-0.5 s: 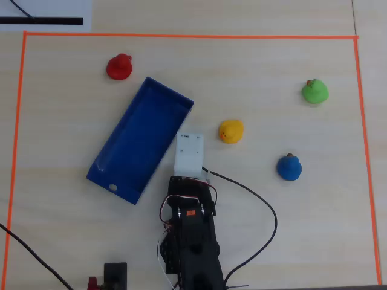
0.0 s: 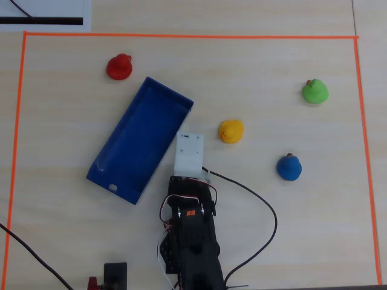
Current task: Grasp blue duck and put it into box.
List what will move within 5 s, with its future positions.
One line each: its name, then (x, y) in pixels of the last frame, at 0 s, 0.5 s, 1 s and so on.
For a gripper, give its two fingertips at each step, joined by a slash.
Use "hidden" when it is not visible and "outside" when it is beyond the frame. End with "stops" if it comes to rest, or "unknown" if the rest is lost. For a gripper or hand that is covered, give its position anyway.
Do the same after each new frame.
gripper: (185, 179)/(184, 179) (185, 179)/(184, 179) (186, 179)/(184, 179) (193, 172)/(192, 171) (285, 109)/(268, 93) (377, 121)/(362, 95) (346, 181)/(335, 158) (322, 185)/(311, 162) (315, 172)/(304, 149) (307, 171)/(295, 149) (302, 169)/(290, 148)

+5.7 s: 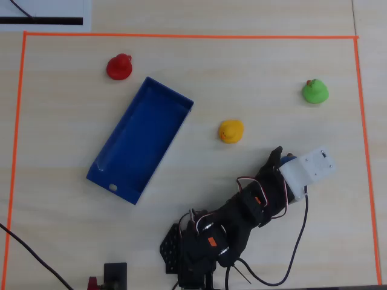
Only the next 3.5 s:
blue rubber duck: (289, 167) hidden (296, 146) (220, 112) (162, 119) (150, 125) (147, 127) (144, 129)
gripper: (296, 172)/(284, 151) (296, 170)/(289, 158) (297, 159)/(295, 155) (221, 102)/(218, 98) (159, 120)/(156, 117) (191, 128)/(177, 117) (200, 161)/(200, 161) (198, 181)/(192, 179)

